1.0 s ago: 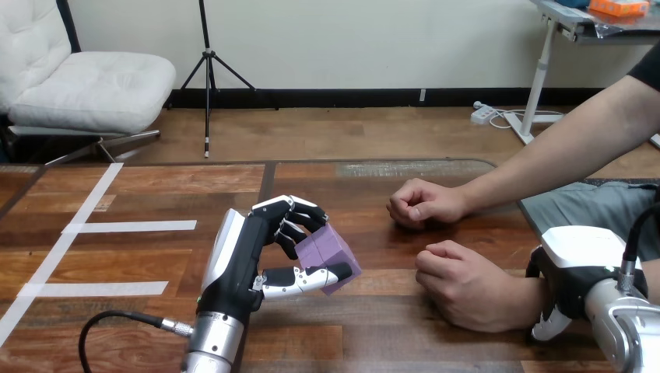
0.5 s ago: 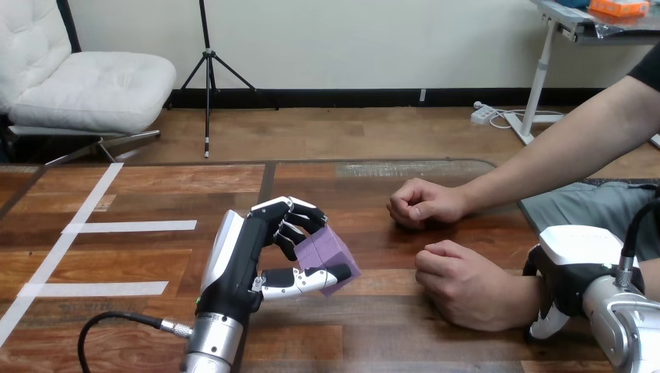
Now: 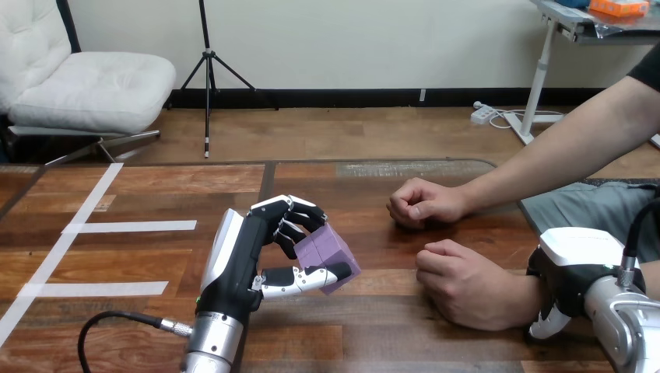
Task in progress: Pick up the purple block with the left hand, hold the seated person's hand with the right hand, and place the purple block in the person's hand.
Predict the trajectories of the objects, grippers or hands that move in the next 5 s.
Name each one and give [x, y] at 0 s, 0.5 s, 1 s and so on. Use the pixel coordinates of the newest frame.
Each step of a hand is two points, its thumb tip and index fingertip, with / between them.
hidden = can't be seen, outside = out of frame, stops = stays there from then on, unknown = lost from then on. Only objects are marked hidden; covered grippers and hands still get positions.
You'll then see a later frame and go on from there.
purple block: [328, 260] [328, 260] [328, 260] [328, 260] [328, 260] [330, 260] [336, 261] [342, 261] [351, 263] [363, 267] [369, 268]
left robot hand: [349, 270]/[327, 221] [349, 270]/[327, 221] [349, 270]/[327, 221] [349, 270]/[327, 221] [349, 270]/[327, 221] [352, 270]/[329, 221] [358, 271]/[336, 221] [364, 272]/[342, 221] [372, 275]/[351, 222] [383, 279]/[363, 224] [390, 282]/[370, 225]
right robot hand: [532, 334]/[529, 278] [533, 334]/[530, 279] [533, 335]/[530, 279] [531, 337]/[528, 281] [529, 338]/[527, 282] [526, 337]/[524, 281] [520, 331]/[519, 277] [514, 325]/[514, 272] [507, 318]/[506, 266] [498, 310]/[496, 256] [491, 306]/[489, 251]
human hand (nearer) on the right: [426, 246]/[428, 265] [426, 246]/[429, 265] [427, 246]/[428, 265] [424, 247]/[422, 268] [422, 248]/[416, 270] [419, 249]/[405, 278] [413, 246]/[386, 294] [408, 244]/[367, 310] [401, 240]/[350, 316] [394, 234]/[337, 309] [379, 231]/[338, 305]

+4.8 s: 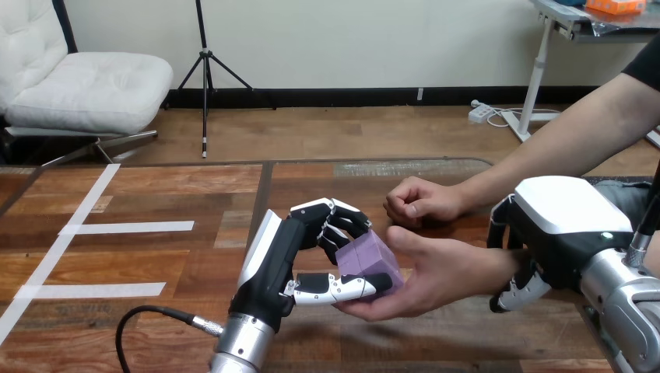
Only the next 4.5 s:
left robot hand: [390, 281]/[370, 226] [391, 282]/[370, 225] [391, 285]/[371, 228] [392, 286]/[372, 228] [392, 287]/[373, 229] [393, 287]/[373, 230] [394, 290]/[376, 227] [395, 292]/[379, 224] [396, 294]/[383, 222] [393, 284]/[376, 209]
right robot hand: [493, 306]/[491, 251] [488, 305]/[486, 249] [483, 306]/[478, 250] [480, 305]/[476, 250] [478, 304]/[474, 250] [475, 303]/[471, 249] [471, 302]/[463, 238] [466, 301]/[454, 227] [461, 300]/[446, 216] [443, 290]/[440, 199]
human hand (nearer) on the right: [388, 232]/[335, 306] [365, 230]/[343, 303] [360, 235]/[345, 303] [359, 237]/[345, 304] [359, 239]/[345, 304] [358, 241]/[345, 305] [358, 239]/[343, 302] [359, 238]/[341, 298] [359, 236]/[339, 295] [359, 229]/[337, 284]

